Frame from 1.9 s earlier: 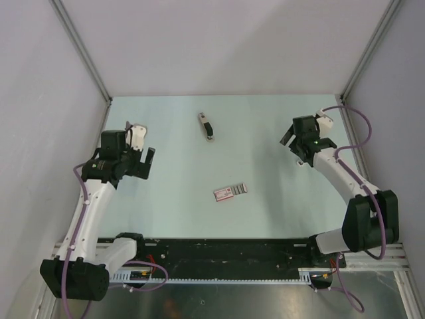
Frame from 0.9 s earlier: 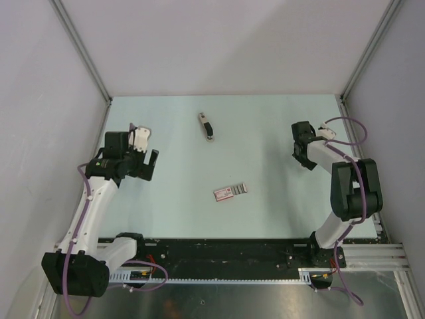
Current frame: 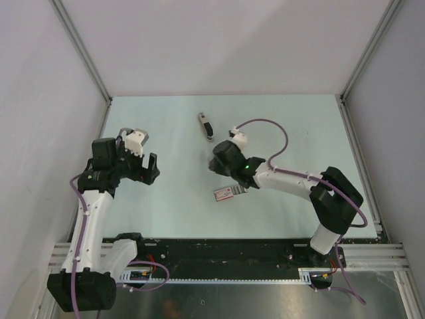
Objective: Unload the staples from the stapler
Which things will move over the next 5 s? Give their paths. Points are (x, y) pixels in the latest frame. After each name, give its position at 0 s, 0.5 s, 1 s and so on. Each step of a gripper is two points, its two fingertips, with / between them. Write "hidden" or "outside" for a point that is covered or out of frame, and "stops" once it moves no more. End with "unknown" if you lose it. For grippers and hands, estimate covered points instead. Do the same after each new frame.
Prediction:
light blue stapler: hidden (170, 163) (167, 162) (163, 162) (163, 163) (164, 164) (164, 169) (165, 174) (168, 177) (171, 171) (177, 159)
robot's left gripper: (138, 163)/(159, 172) (147, 167)/(164, 180) (152, 170)/(167, 184) (154, 172)/(164, 182) (156, 176)/(160, 179) (156, 179)/(158, 181) (150, 181)/(152, 182) (144, 175)/(145, 176) (146, 173)/(146, 174) (153, 173)/(156, 179) (157, 164)/(171, 183)
robot's right gripper: (213, 164)/(218, 165) (173, 171)/(178, 172) (170, 170)/(174, 172) (166, 171)/(170, 173) (162, 173)/(166, 175) (161, 178)/(165, 180) (164, 184)/(169, 185) (168, 189)/(173, 189) (172, 194)/(177, 193) (171, 188)/(176, 187) (176, 172)/(181, 171)

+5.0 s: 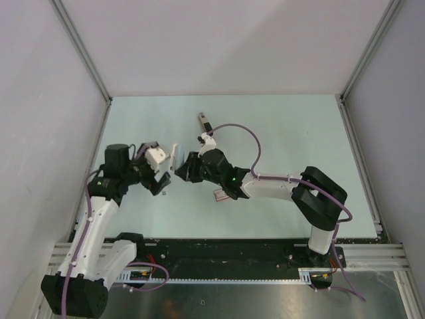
light blue stapler: (177, 158) (177, 182) hidden hidden (172, 184) (165, 181) hidden (161, 180) stops
red and white staple box: (230, 192) (230, 192) (230, 192) (230, 192) (230, 192) (230, 192) (230, 192) (230, 192) (230, 192) (234, 192) (245, 190)
robot's left gripper: (155, 162)/(169, 180) (132, 142)/(152, 152) (132, 143)/(152, 152) (134, 146)/(153, 154) (134, 147)/(153, 155) (132, 147)/(151, 154) (125, 148)/(145, 153) (122, 148)/(141, 151) (124, 148)/(143, 151) (131, 148)/(150, 153) (133, 150)/(153, 155)
robot's right gripper: (177, 172)/(182, 171) (181, 191)/(186, 189) (181, 196)/(186, 194) (178, 194)/(185, 191) (181, 193)/(188, 190) (172, 189)/(178, 186) (168, 194)/(178, 188) (191, 178)/(201, 175) (199, 191)/(205, 190) (210, 193)/(215, 193) (221, 187)/(228, 186)

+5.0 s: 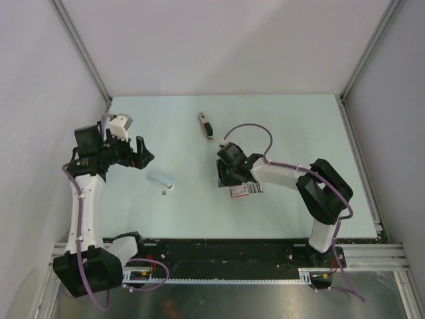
black and beige stapler: (206, 126) (206, 126) (206, 126) (207, 126) (209, 136) (208, 167) (204, 165) (205, 169) (201, 167) (202, 165) (206, 165)
robot's left gripper: (134, 150)/(153, 156) (137, 155)/(156, 161) (138, 156)/(157, 162) (137, 156)/(156, 162) (145, 156)/(164, 165) (167, 167)/(182, 180) (183, 174)/(195, 187) (189, 175)/(199, 187) (196, 176)/(204, 189) (197, 181)/(200, 186) (195, 182)/(195, 182)
robot's right gripper: (219, 185)/(227, 184) (198, 129)/(214, 125) (206, 130)/(219, 127) (205, 126)/(211, 124) (207, 136)/(212, 135) (208, 166)/(213, 166) (204, 161)/(210, 163) (206, 166)/(211, 169) (201, 164)/(206, 166) (201, 164)/(207, 167) (200, 172)/(205, 174)

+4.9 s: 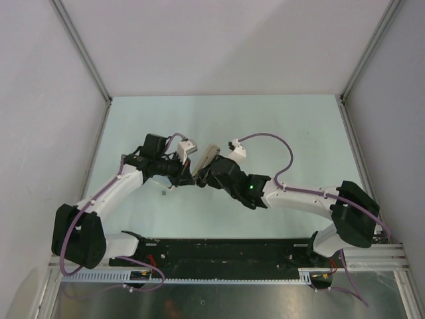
black and beige stapler: (206, 165) (205, 167) (208, 171) (213, 178) (214, 181) (214, 173) (208, 165) (206, 162) (203, 159) stops
robot's left gripper: (195, 182)/(195, 182) (192, 180)/(192, 180) (187, 173)/(187, 173) (187, 168)/(187, 168) (185, 165)/(185, 165) (194, 171)/(196, 176) (183, 161)/(193, 175) (172, 155)/(188, 173) (170, 159)/(186, 177) stops
robot's right gripper: (200, 172)/(205, 174) (198, 175)/(204, 176) (208, 185)/(213, 185) (215, 196)/(220, 194) (219, 204)/(224, 202) (214, 177)/(220, 176) (209, 165)/(214, 164) (203, 159)/(208, 158) (198, 160)/(214, 156) (232, 159)/(245, 158) (246, 178)/(256, 177)

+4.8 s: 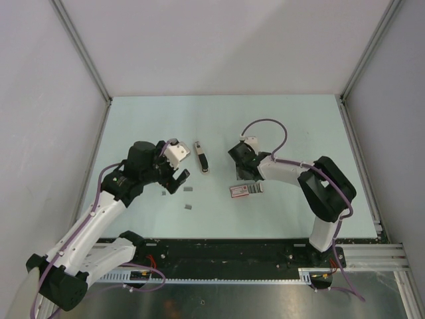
robot's left gripper: (170, 161)/(185, 179) (170, 161)/(184, 179) (173, 165)/(186, 183) (183, 175)/(189, 194) (188, 175)/(192, 192) (189, 178)/(192, 193) (191, 184)/(192, 190) (193, 180)/(193, 180) (204, 125)/(204, 125) (217, 141)/(217, 141) (219, 143)/(219, 143)
robot's right gripper: (244, 175)/(255, 174) (249, 187)/(258, 187) (250, 186)/(260, 187) (247, 169)/(259, 171) (246, 164)/(257, 166) (246, 164)/(256, 165) (247, 163)/(255, 164) (248, 160)/(254, 161) (227, 151)/(237, 149) (215, 151)/(222, 145) (212, 147)/(215, 145)

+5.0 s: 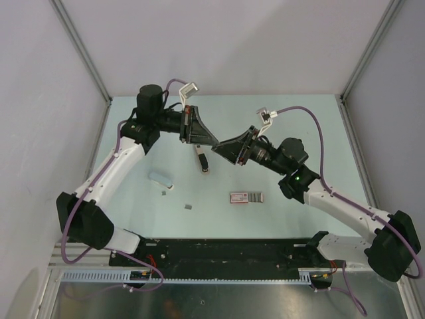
grey staple strip: hidden hidden hidden (215, 146) hidden (215, 146) (227, 158) hidden hidden hidden hidden
robot's left gripper: (219, 143)/(219, 143) (217, 143)/(217, 143) (216, 141)/(216, 141) (216, 142)/(216, 142) (215, 143)/(215, 143) (215, 143)/(215, 143) (202, 127)/(208, 134) (182, 152)/(197, 163) (179, 160)/(193, 173) stops
robot's right gripper: (212, 147)/(214, 145) (211, 147)/(213, 146) (210, 151)/(212, 149) (211, 149)/(213, 148) (211, 148)/(213, 147) (211, 148)/(212, 148) (223, 160)/(224, 160) (250, 188)/(252, 188) (250, 194)/(252, 193) stops

